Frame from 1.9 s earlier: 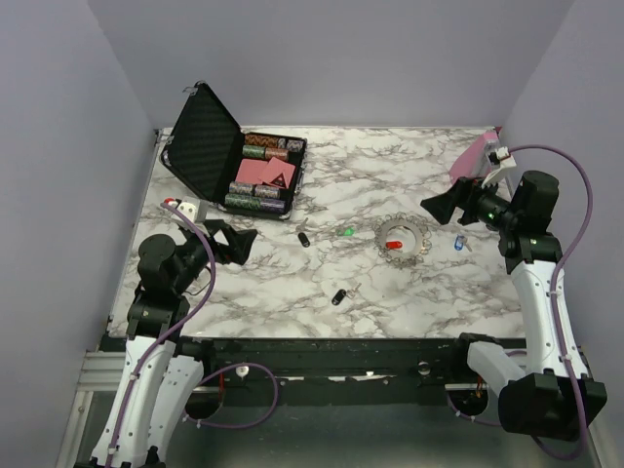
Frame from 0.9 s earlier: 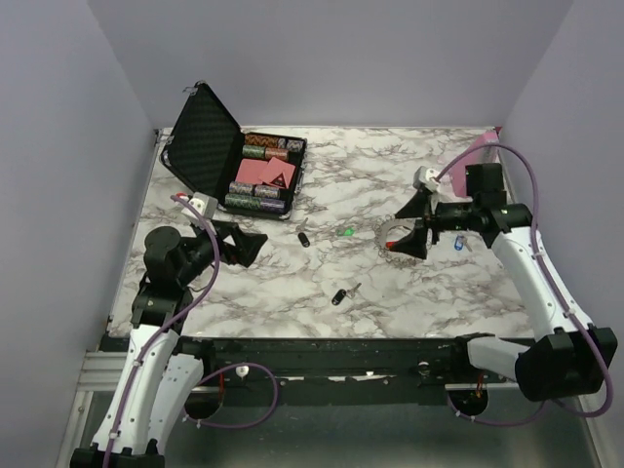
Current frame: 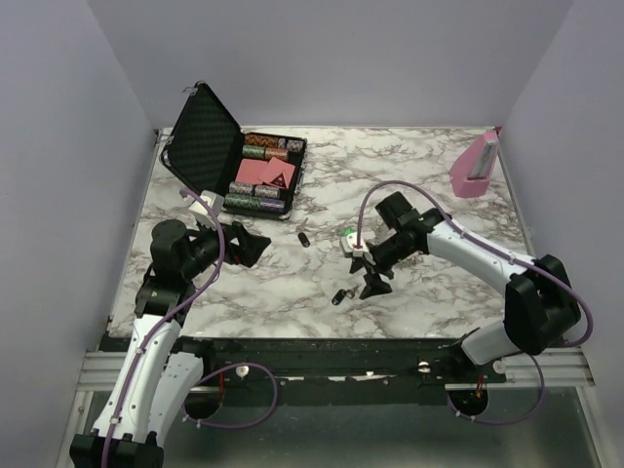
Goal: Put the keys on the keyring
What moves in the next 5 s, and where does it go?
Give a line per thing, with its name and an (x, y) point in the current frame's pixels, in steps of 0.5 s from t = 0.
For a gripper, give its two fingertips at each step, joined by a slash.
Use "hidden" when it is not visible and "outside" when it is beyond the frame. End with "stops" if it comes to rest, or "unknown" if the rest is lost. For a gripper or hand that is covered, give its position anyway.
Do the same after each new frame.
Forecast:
robot's right gripper: (360, 297)/(351, 273) (353, 309)/(351, 296) (345, 303)/(343, 289) (345, 303)/(344, 290) (345, 300)/(344, 289) (345, 300)/(345, 290) (347, 300)/(346, 289) (347, 298)/(347, 288) stops

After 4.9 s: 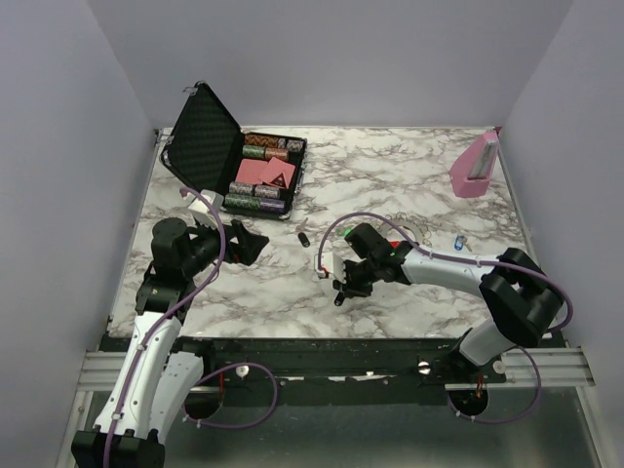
key with black tag: (341, 296) (341, 296) (341, 295) (341, 293) (340, 278) (344, 282) (349, 287) stops
robot's left gripper: (242, 228)/(267, 237) (242, 228)/(267, 237) (242, 228)/(267, 237) (242, 228)/(267, 237) (268, 233)/(284, 253) (321, 272)/(326, 289) (340, 275)/(343, 285) (347, 278)/(348, 283) (348, 282)/(349, 285) (350, 283)/(351, 286) (349, 287)/(349, 287)
robot's right gripper: (344, 295)/(344, 290) (345, 293)/(345, 289) (347, 290)/(347, 289) (347, 286)/(347, 286) (344, 274)/(344, 274) (350, 277)/(350, 277) (352, 281)/(352, 281) stops

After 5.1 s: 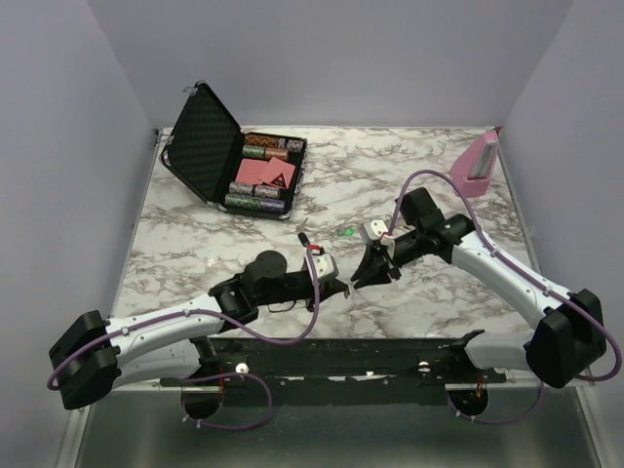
key with black tag: (347, 290) (343, 286) (340, 287) (340, 288) (336, 288) (337, 284) (341, 286) (342, 286) (343, 286) (342, 286) (344, 271)
robot's left gripper: (348, 287)/(348, 287) (342, 286)/(342, 286) (340, 287)/(340, 287) (339, 288)/(339, 288) (337, 283)/(337, 283) (337, 282)/(337, 282) (341, 283)/(341, 283) (342, 284)/(342, 284) (343, 283)/(343, 283) (340, 279)/(343, 284) (325, 275)/(330, 285)
robot's right gripper: (354, 286)/(351, 280) (354, 288)/(349, 276) (349, 285)/(346, 276) (348, 284)/(344, 276) (350, 285)/(346, 276) (350, 285)/(346, 276) (348, 282)/(345, 275) (347, 281)/(346, 277) (346, 281)/(345, 279) (346, 279)/(346, 279) (347, 265)/(347, 265)

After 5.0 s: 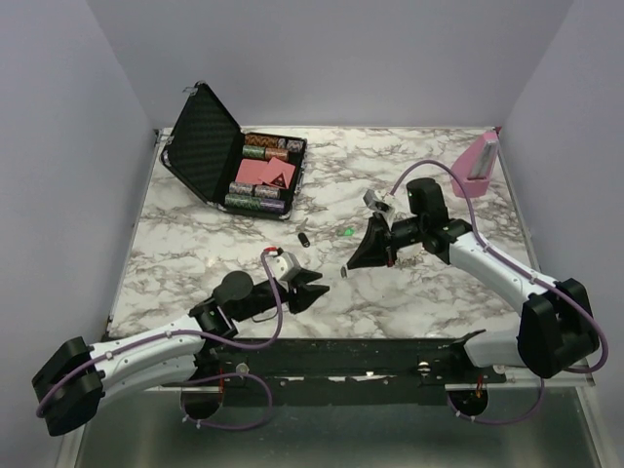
key with black tag: (344, 271) (342, 272) (342, 271) (343, 271) (342, 272) (337, 265) (338, 277) (341, 280) stops
robot's left gripper: (324, 275)/(330, 286) (336, 262)/(339, 267) (339, 262)/(342, 267) (342, 264)/(344, 268) (344, 263)/(344, 263) (336, 264)/(336, 264) (340, 276)/(340, 276) (344, 277)/(344, 277) (345, 276)/(345, 276) (345, 277)/(345, 277) (329, 272)/(336, 288)
robot's right gripper: (347, 265)/(347, 265) (345, 262)/(345, 262) (346, 262)/(346, 262) (346, 262)/(346, 262) (348, 265)/(346, 262) (354, 276)/(349, 263) (353, 278)/(348, 266) (349, 277)/(346, 270) stops

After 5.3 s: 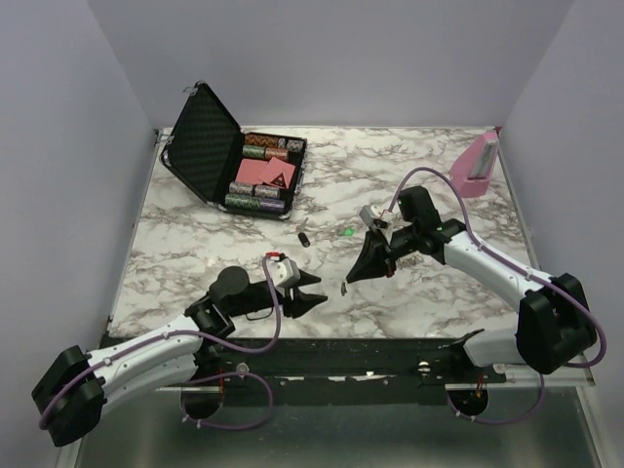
robot's left gripper: (322, 279)/(328, 296) (339, 272)/(341, 280) (342, 277)/(343, 284) (346, 282)/(347, 284) (346, 282)/(347, 285) (346, 282)/(347, 285) (346, 284)/(346, 285) (345, 285)/(345, 285) (344, 281)/(344, 281) stops

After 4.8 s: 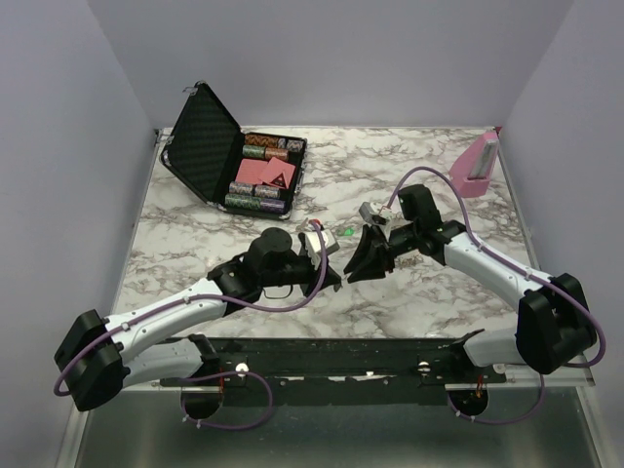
key with black tag: (338, 286) (338, 286) (338, 286) (339, 286) (342, 283) (385, 266) (379, 251) (375, 260) (375, 262) (397, 275) (435, 288)
robot's left gripper: (342, 280)/(342, 280) (342, 280)/(342, 280) (342, 280)/(342, 280) (342, 279)/(342, 279) (323, 269)/(330, 283) (302, 254)/(316, 277) (287, 250)/(305, 277) (292, 251)/(310, 277) (291, 251)/(309, 277) (287, 251)/(305, 278) (285, 250)/(303, 278)
robot's right gripper: (347, 279)/(344, 272) (347, 278)/(344, 272) (346, 278)/(344, 274) (344, 277)/(344, 277) (346, 274)/(346, 274) (391, 254)/(391, 254) (382, 247)/(382, 247) (379, 250)/(379, 250) (379, 253)/(379, 253) (400, 269)/(400, 269) (448, 279)/(448, 279)

